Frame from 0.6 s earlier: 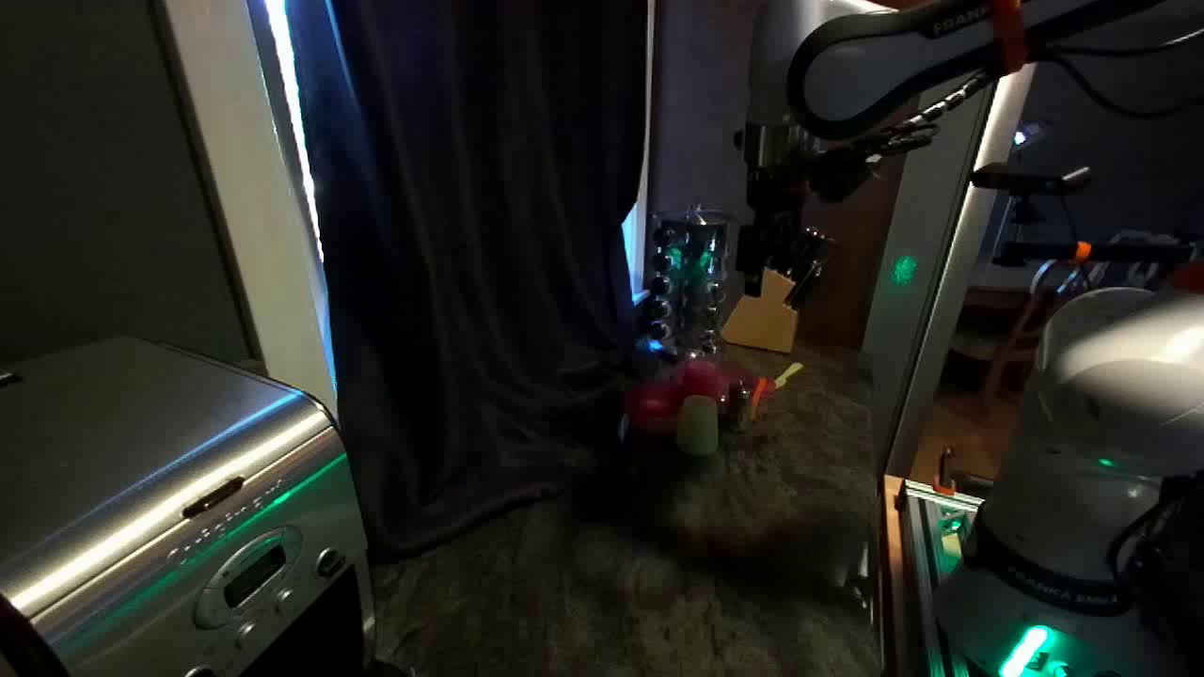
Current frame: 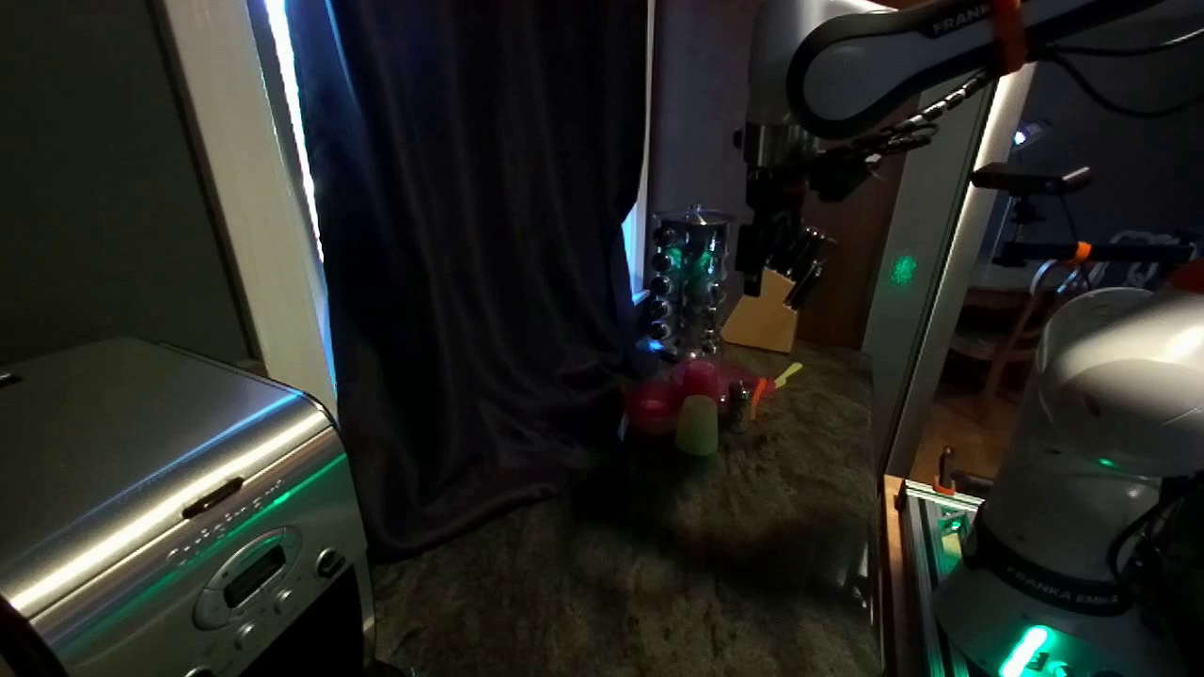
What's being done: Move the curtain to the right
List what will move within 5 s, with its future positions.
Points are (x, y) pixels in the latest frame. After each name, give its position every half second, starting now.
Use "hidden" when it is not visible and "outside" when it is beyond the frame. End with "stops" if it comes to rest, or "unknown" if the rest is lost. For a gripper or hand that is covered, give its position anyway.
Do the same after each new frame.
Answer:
dark curtain: (478, 256) (478, 256) (478, 256) (478, 256) (478, 256) (478, 256) (478, 256) (478, 255) (479, 254) (508, 253) (563, 243)

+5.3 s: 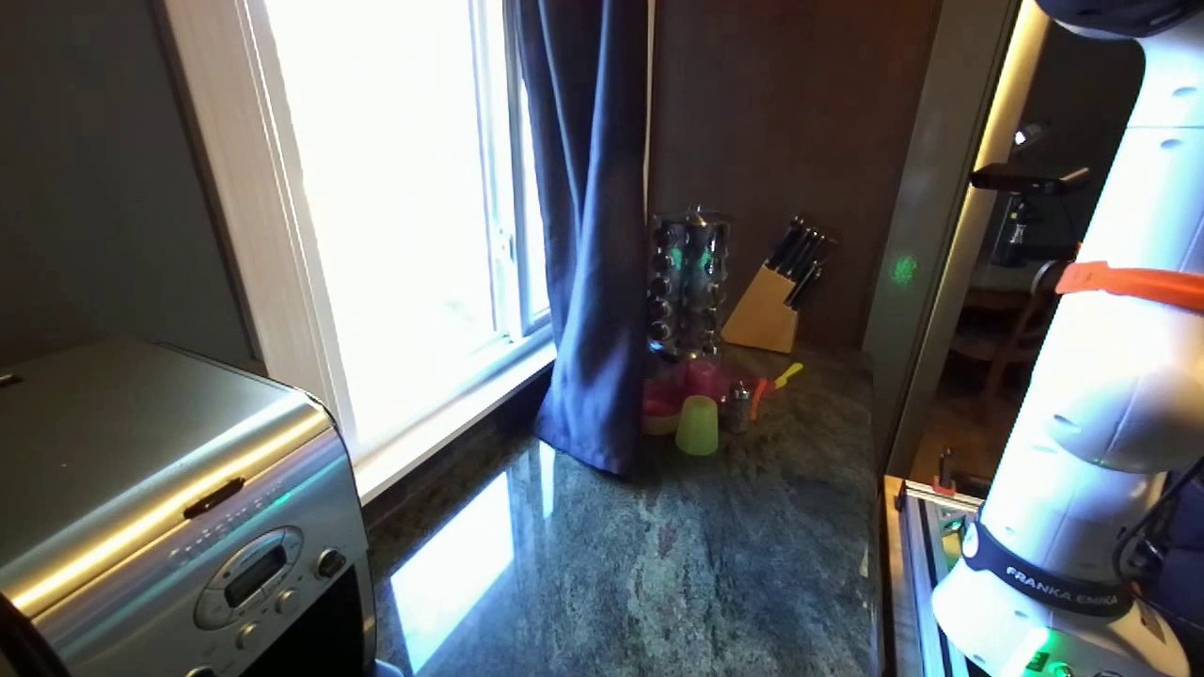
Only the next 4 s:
dark curtain: (593, 229) (608, 222) (606, 222) (608, 222) (613, 218) (628, 207) stops

